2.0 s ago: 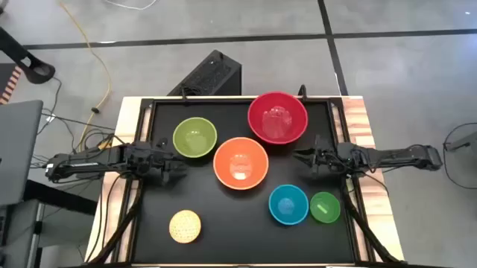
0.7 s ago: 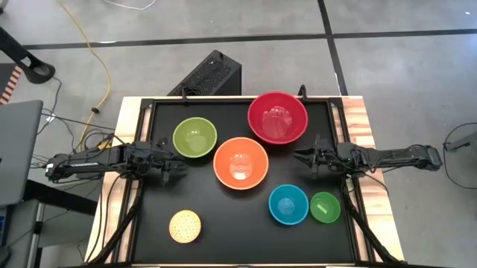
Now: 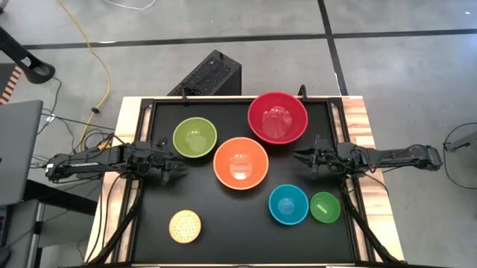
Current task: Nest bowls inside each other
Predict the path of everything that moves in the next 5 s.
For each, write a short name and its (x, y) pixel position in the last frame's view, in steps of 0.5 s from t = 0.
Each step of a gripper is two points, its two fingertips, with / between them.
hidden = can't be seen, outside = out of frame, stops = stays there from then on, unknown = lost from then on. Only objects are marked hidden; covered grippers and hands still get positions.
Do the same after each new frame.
orange bowl: (241, 163) (241, 163) (241, 163) (241, 163) (241, 163) (241, 163) (241, 163) (237, 171) (241, 147) (275, 102) (283, 107)
left gripper: (185, 159)/(185, 165) (185, 159)/(185, 165) (187, 151)/(186, 155) (186, 143)/(186, 150) stops
right gripper: (293, 155)/(294, 150) (293, 153)/(294, 149) (297, 144)/(298, 138) (282, 150)/(282, 145) (248, 176)/(247, 167) (227, 195)/(227, 182) (226, 190)/(226, 181) (225, 190)/(225, 185) (230, 167)/(231, 162) (259, 119)/(260, 116) (265, 121)/(267, 117)

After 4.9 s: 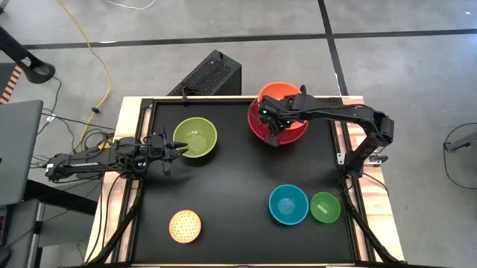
orange bowl: (283, 106) (281, 112) (278, 117) (278, 119) stops
lime green bowl: (195, 137) (195, 137) (195, 137) (195, 137) (195, 137) (195, 137) (195, 137) (195, 137) (199, 133) (204, 128) (225, 107)
right gripper: (265, 121)/(267, 117) (263, 125)/(264, 121) (260, 129)/(262, 125) (260, 131)/(263, 124) (258, 129)/(262, 120) (241, 131)/(243, 121) (219, 141)/(220, 130) (203, 154)/(203, 144) (201, 151)/(201, 144) (201, 147)/(201, 142) (218, 129)/(218, 124)

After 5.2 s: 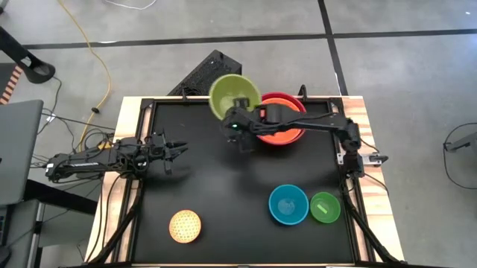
lime green bowl: (235, 98) (274, 103) (277, 108) (277, 113) (277, 118) stops
right gripper: (225, 121)/(226, 116) (263, 121)/(264, 117) (265, 122)/(267, 118) (264, 126)/(265, 122) (262, 130)/(265, 124) (262, 131)/(266, 123) (260, 129)/(264, 120) (260, 128)/(264, 119) (261, 127)/(265, 118) (259, 140)/(261, 130) (261, 181)/(259, 171)

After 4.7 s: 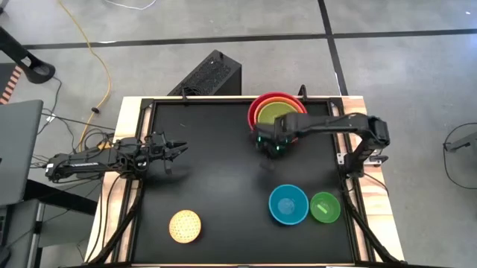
blue bowl: (288, 205) (288, 205) (288, 205) (288, 205) (278, 177) (272, 137) (276, 114) (282, 114) (281, 119) stops
right gripper: (257, 149)/(258, 138) (263, 203)/(259, 192) (267, 217)/(272, 206) (270, 211)/(272, 208) (261, 187)/(263, 183) (256, 148)/(258, 144) (259, 120)/(261, 118) (265, 117)/(268, 115) (263, 123)/(268, 120) (259, 124)/(265, 120) (248, 137)/(254, 132)

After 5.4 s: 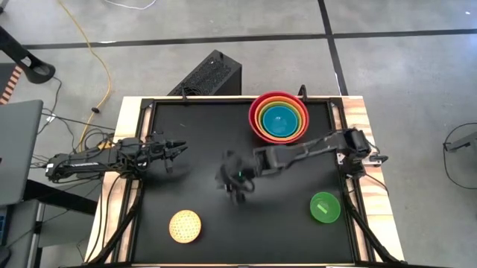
yellow perforated bowl: (185, 226) (185, 226) (185, 226) (184, 225) (189, 218) (228, 160) (271, 109) (280, 105) (282, 112) (283, 118) (281, 118)
right gripper: (221, 190)/(222, 179) (198, 232)/(192, 223) (199, 234)/(193, 224) (198, 231)/(194, 227) (201, 225)/(198, 221) (234, 171)/(233, 167) (273, 119)/(273, 115) (282, 115)/(282, 111) (283, 123)/(284, 118) (283, 129)/(284, 124) (280, 128)/(283, 120)

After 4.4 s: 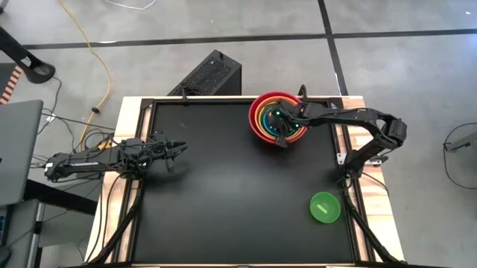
small green bowl: (325, 207) (325, 207) (325, 207) (325, 207) (325, 207) (324, 205) (308, 187) (269, 142) (277, 119) stops
right gripper: (284, 129)/(285, 124) (281, 128)/(284, 121) (278, 127)/(282, 117) (288, 154)/(291, 146) (300, 185)/(304, 180) (309, 208)/(313, 206) (293, 191)/(296, 189) (256, 147)/(258, 144) (262, 123)/(265, 121) (264, 122)/(268, 119) (261, 124)/(267, 121)

